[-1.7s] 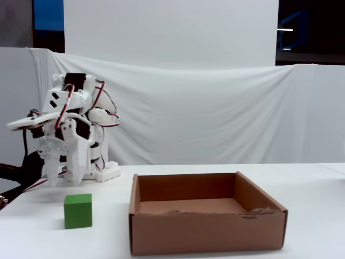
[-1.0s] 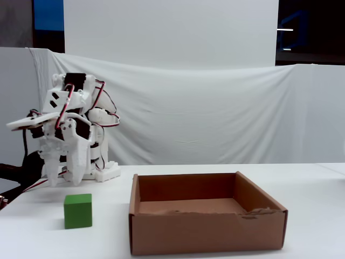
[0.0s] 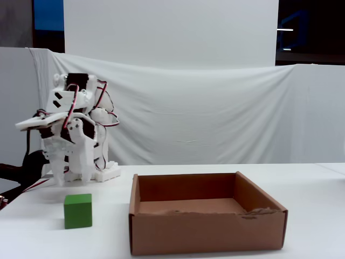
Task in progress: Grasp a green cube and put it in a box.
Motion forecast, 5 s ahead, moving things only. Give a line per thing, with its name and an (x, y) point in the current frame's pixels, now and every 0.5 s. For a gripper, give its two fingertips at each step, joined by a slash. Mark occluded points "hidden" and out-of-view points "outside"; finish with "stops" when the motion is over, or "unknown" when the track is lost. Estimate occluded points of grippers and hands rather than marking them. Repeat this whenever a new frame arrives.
white robot gripper: (60, 185)/(86, 183) (62, 187)/(90, 186) (63, 190)/(94, 188) (65, 191)/(99, 189) (65, 191)/(105, 187) (61, 195)/(102, 190) (51, 201)/(94, 195) (52, 206)/(93, 200) (55, 210)/(93, 205) (59, 215)/(93, 210) (59, 214)/(93, 210)

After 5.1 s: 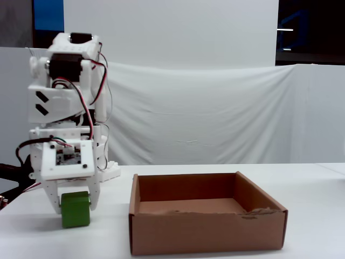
green cube: (75, 209) (93, 178) (131, 151) (150, 160) (162, 172) (163, 188) (164, 197) (164, 200) stops
white robot gripper: (59, 213)/(93, 209) (78, 182)/(110, 178) (116, 156)/(148, 147) (137, 165)/(165, 156) (151, 177)/(175, 167) (151, 194)/(176, 182) (152, 202)/(178, 190) (147, 191)/(173, 183) (97, 163)/(133, 160) (64, 181)/(94, 181) (56, 186)/(81, 186)

